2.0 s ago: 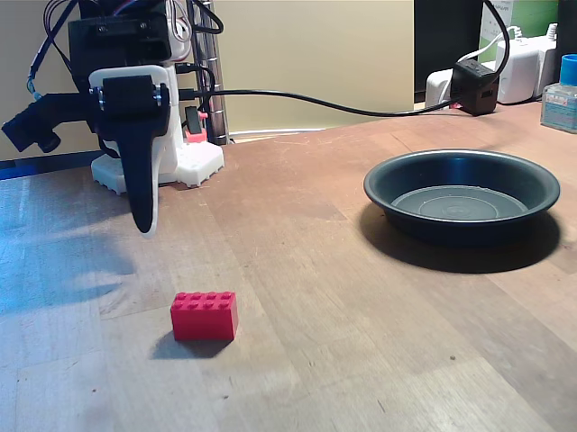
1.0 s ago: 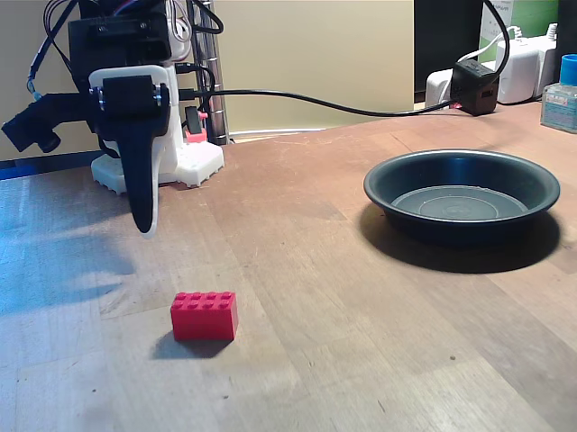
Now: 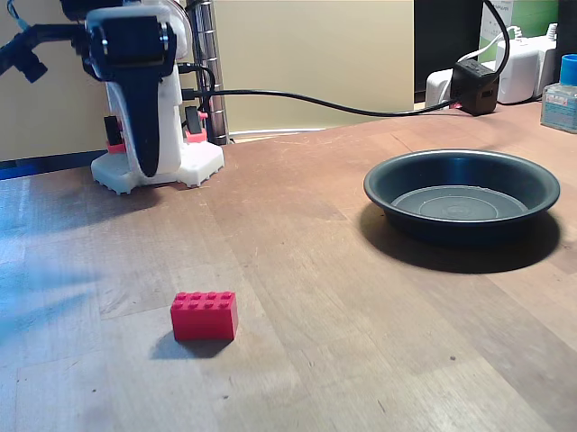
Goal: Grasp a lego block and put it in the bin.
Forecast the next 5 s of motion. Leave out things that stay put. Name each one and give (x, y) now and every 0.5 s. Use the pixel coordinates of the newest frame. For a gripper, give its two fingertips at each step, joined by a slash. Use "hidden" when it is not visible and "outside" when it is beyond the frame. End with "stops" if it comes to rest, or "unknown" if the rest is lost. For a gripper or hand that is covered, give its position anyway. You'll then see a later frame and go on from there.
red lego block: (205, 316) (205, 316) (205, 316) (205, 316) (206, 311) (210, 299) (214, 289) (292, 220) (376, 168) (441, 168) (456, 193)
black and white robot gripper: (150, 175)/(147, 177) (182, 216)/(176, 212) (209, 257)/(199, 244) (211, 300)/(196, 267) (205, 332)/(197, 295) (200, 319)/(197, 300) (202, 309)/(200, 295) (282, 238)/(276, 223) (366, 183)/(358, 170) (430, 182)/(422, 168) (455, 201)/(442, 182)

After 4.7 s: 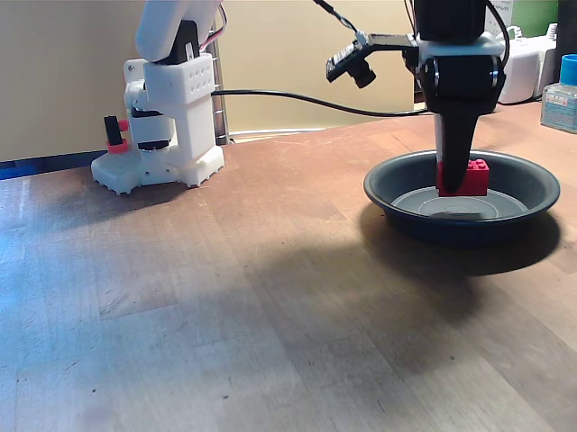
red lego block: (463, 178) (452, 203) stops
black and white robot gripper: (452, 192)/(444, 178) (458, 208)/(442, 185) (446, 177)/(433, 157) (345, 171)/(335, 157) (244, 165)/(237, 157) (143, 158)/(140, 157) (142, 212)/(137, 212) (148, 232)/(144, 234) (151, 247)/(150, 250) stops

